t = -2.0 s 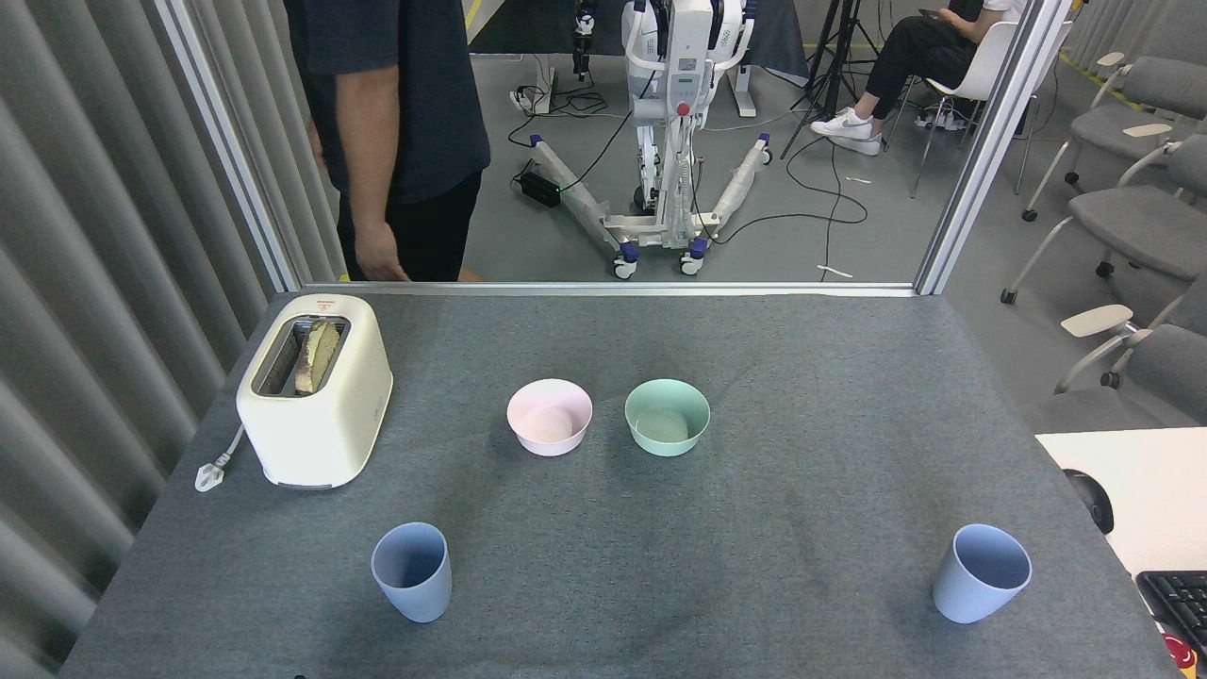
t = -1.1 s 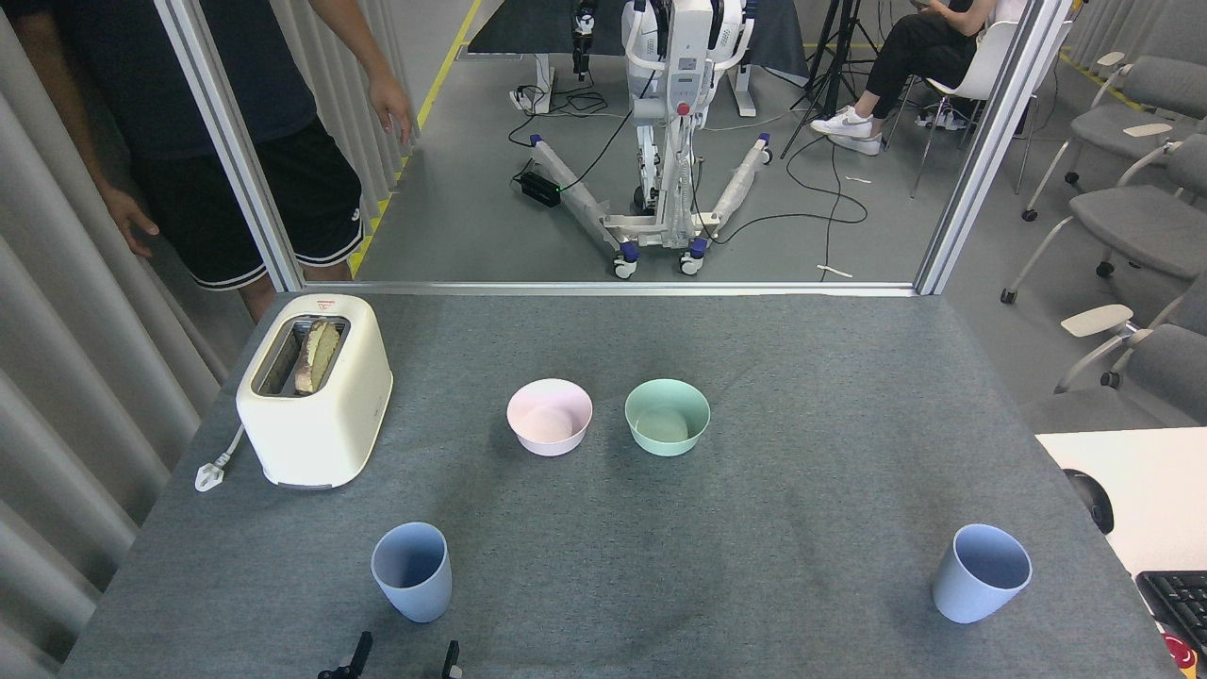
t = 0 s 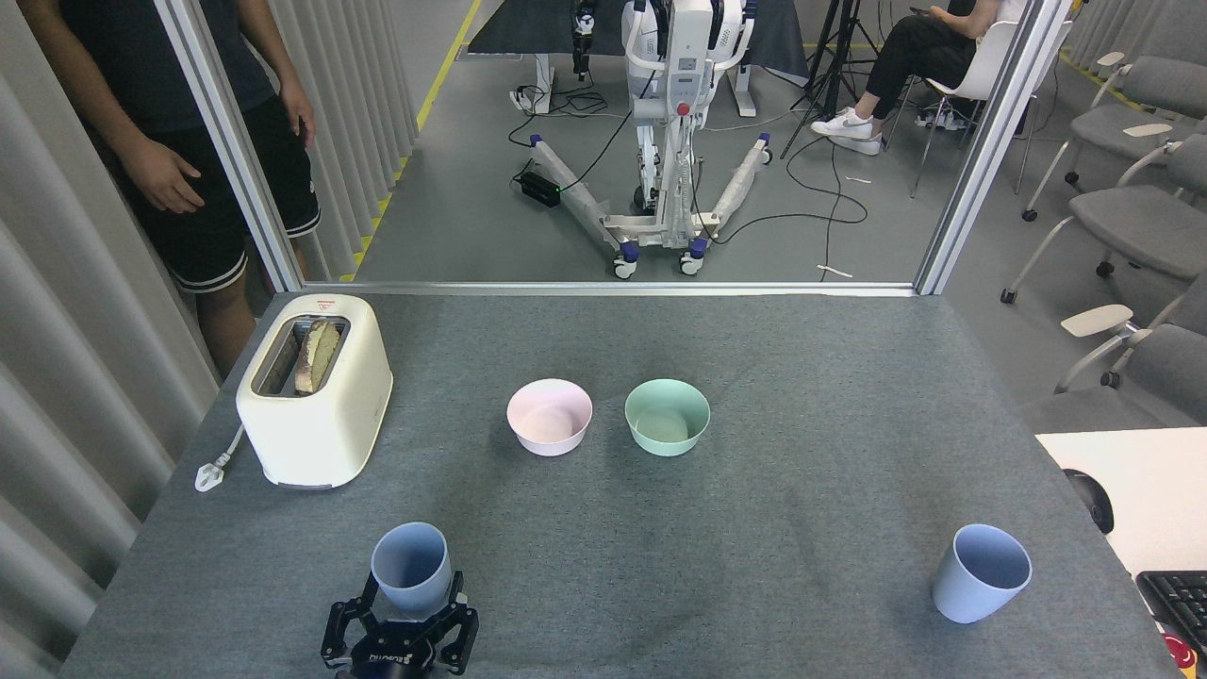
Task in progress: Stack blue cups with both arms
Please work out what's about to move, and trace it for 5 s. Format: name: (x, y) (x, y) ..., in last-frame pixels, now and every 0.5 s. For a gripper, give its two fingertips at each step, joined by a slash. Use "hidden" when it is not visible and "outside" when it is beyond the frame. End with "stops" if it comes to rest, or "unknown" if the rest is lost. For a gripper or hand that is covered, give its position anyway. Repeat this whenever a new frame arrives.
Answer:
blue cup: (411, 572) (409, 568) (543, 584) (630, 601) (626, 609) stops
robot's left gripper: (392, 572)/(467, 577) (413, 563)/(448, 565) (544, 579)/(581, 593) (632, 595)/(670, 619) (606, 600)/(675, 643) (604, 598)/(674, 640) (591, 630)/(664, 670) (501, 666)/outside (401, 660)/(484, 673) stops
robot's right gripper: outside outside outside outside outside outside outside outside outside (1031, 644)/(945, 627) (1029, 614)/(944, 600)

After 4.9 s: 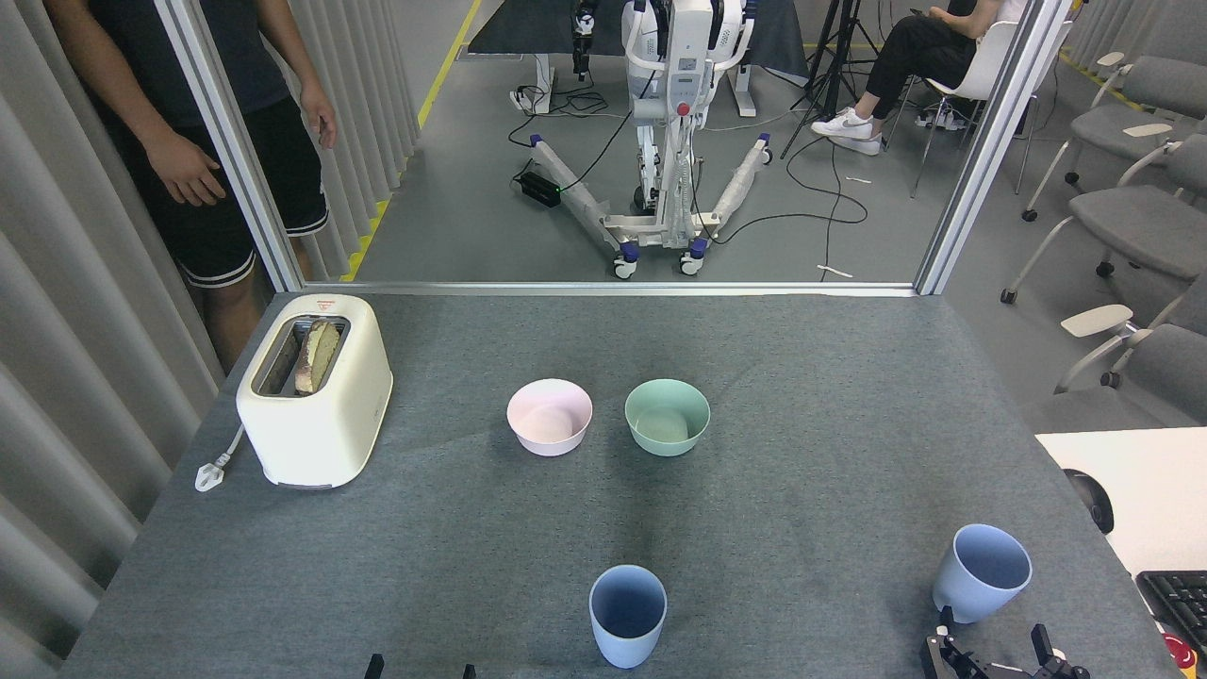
blue cup: (981, 573) (981, 573) (983, 571) (986, 557) (895, 492) (730, 486) (640, 540) (634, 554) (633, 565) (632, 581) (630, 590)
robot's left gripper: (396, 660)/(479, 672) (396, 660)/(480, 672) (391, 660)/(474, 671) (389, 660)/(473, 671) (388, 661)/(472, 671) (381, 660)/(465, 670) (379, 664)/(462, 672) (376, 663)/(460, 671) stops
robot's right gripper: (1031, 618)/(946, 604) (1018, 596)/(935, 583) (1009, 583)/(939, 572) (994, 580)/(941, 572) (952, 490)/(898, 490) (706, 474)/(655, 496) (654, 544)/(601, 569) (649, 558)/(596, 583) (656, 569)/(595, 599) (668, 569)/(590, 607) (669, 571)/(589, 611)

